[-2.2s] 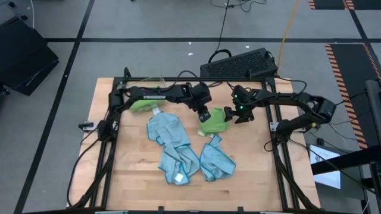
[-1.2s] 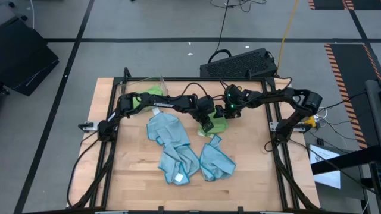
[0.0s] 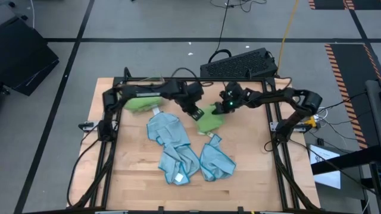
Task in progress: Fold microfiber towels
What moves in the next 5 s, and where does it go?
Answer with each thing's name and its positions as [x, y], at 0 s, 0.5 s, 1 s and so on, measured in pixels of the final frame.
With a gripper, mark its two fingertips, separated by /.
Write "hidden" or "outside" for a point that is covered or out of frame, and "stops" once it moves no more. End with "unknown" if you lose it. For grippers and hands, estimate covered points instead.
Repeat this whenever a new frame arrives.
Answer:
green microfiber towel: [210, 119] [209, 103] [209, 96] [210, 95] [202, 94] [190, 93] [178, 92] [157, 86] [148, 91] [146, 95] [146, 95]
robot's left gripper: [194, 114]/[195, 114] [185, 95]/[193, 98] [188, 78]/[195, 82] [198, 77]/[204, 83] [206, 88]/[209, 94] [206, 98]/[207, 100] [187, 92]/[188, 92] [151, 83]/[152, 83] [143, 90]/[143, 90] [142, 95]/[143, 95] [139, 94]/[140, 94]
robot's right gripper: [212, 113]/[212, 113] [211, 99]/[211, 99] [216, 90]/[216, 90] [215, 90]/[215, 90] [215, 90]/[215, 90] [215, 90]/[215, 90] [217, 87]/[217, 87] [221, 87]/[220, 87] stops

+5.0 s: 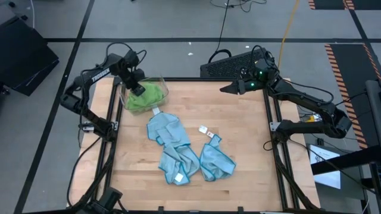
robot's left gripper: [139, 94]/[140, 94] [131, 90]/[137, 95] [132, 83]/[137, 88] [136, 94]/[138, 95] [135, 106]/[136, 106] [134, 97]/[134, 97] [135, 93]/[136, 94] [146, 106]/[147, 106] [150, 124]/[155, 125] [153, 134]/[162, 134] [150, 133]/[159, 134]
robot's right gripper: [221, 89]/[220, 89] [221, 89]/[220, 89] [221, 92]/[221, 92] [220, 94]/[220, 94] [220, 94]/[220, 94] [220, 94]/[220, 94] [221, 96]/[220, 96] [221, 97]/[220, 96] [221, 101]/[222, 101] [222, 111]/[224, 111] [222, 112]/[224, 113]

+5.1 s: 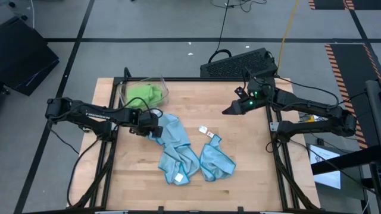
blue microfiber towel: [168, 130] [168, 130] [168, 130] [168, 130] [168, 130] [168, 130] [169, 129] [170, 128] [173, 127] [170, 127] [175, 99]
robot's left gripper: [150, 134]/[158, 136] [144, 137]/[152, 139] [146, 137]/[149, 138] [163, 130]/[163, 130] [151, 131]/[153, 132] [145, 131]/[153, 133] [154, 131]/[155, 131] [165, 117]/[165, 117] [165, 113]/[165, 114] [165, 112]/[166, 112] [180, 78]/[180, 78]
robot's right gripper: [222, 113]/[224, 113] [222, 115]/[224, 115] [223, 118]/[225, 118] [220, 112]/[222, 111] [218, 114]/[220, 113] [218, 120]/[219, 119] [217, 120]/[219, 120] [212, 113]/[214, 113] [190, 112]/[191, 109] [180, 118]/[181, 112] [180, 108]/[182, 98]

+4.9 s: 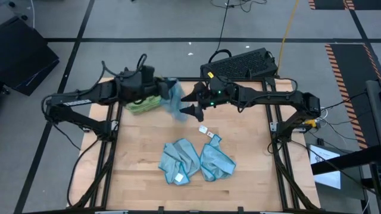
blue microfiber towel: [173, 99] [184, 96] [180, 94] [180, 93] [180, 92] [184, 101] [189, 110] [199, 111] [203, 111] stops
robot's left gripper: [177, 81]/[177, 81] [185, 76]/[185, 76] [184, 73]/[184, 73] [183, 72]/[183, 72] [183, 71]/[183, 71] [181, 84]/[181, 85] [174, 97]/[180, 103] [176, 115]/[179, 125] [187, 109]/[189, 118] [190, 100]/[190, 108] [190, 103]/[191, 105]
robot's right gripper: [180, 109]/[182, 100] [186, 103]/[190, 96] [184, 112]/[187, 106] [182, 105]/[187, 98] [180, 105]/[181, 105] [191, 109]/[191, 109] [210, 103]/[210, 103] [222, 104]/[222, 104] [225, 108]/[225, 108] stops

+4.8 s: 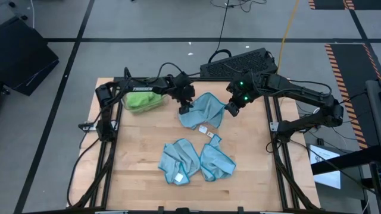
blue microfiber towel: [203, 111] [202, 110] [203, 125] [205, 134] [212, 114] [214, 115] [213, 113] [213, 112] [216, 111] [218, 108] [219, 109]
robot's left gripper: [192, 102]/[193, 107] [189, 99]/[189, 99] [185, 114]/[185, 114] [180, 103]/[180, 104] [192, 93]/[192, 93] [204, 87]/[204, 88] [194, 82]/[194, 82] [181, 82]/[181, 82] [192, 93]/[192, 93] [202, 84]/[202, 84] [195, 91]/[198, 99]
robot's right gripper: [225, 108]/[225, 108] [225, 106]/[225, 106] [232, 123]/[232, 123] [235, 116]/[235, 116] [236, 102]/[236, 102] [238, 95]/[238, 95] [245, 81]/[245, 81] [253, 91]/[253, 91] [247, 98]/[247, 98] [248, 100]/[248, 100] [248, 96]/[248, 96]

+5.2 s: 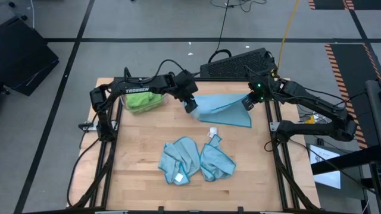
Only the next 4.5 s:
blue microfiber towel: [220, 109] [220, 109] [219, 109] [219, 109] [219, 109] [218, 113] [216, 121] [214, 122] [212, 114] [211, 105]
robot's left gripper: [194, 98]/[197, 105] [193, 100]/[195, 109] [196, 112]/[197, 122] [196, 114]/[197, 122] [196, 117]/[196, 120] [196, 116]/[196, 117] [191, 92]/[191, 92] [187, 91]/[187, 91] [188, 85]/[188, 85] [182, 79]/[183, 79]
robot's right gripper: [248, 96]/[248, 96] [247, 97]/[247, 97] [247, 97]/[247, 97] [247, 97]/[247, 97] [247, 97]/[247, 97] [243, 106]/[243, 106] [244, 107]/[244, 107] [239, 92]/[239, 92] [238, 89]/[238, 89] [239, 80]/[239, 80]

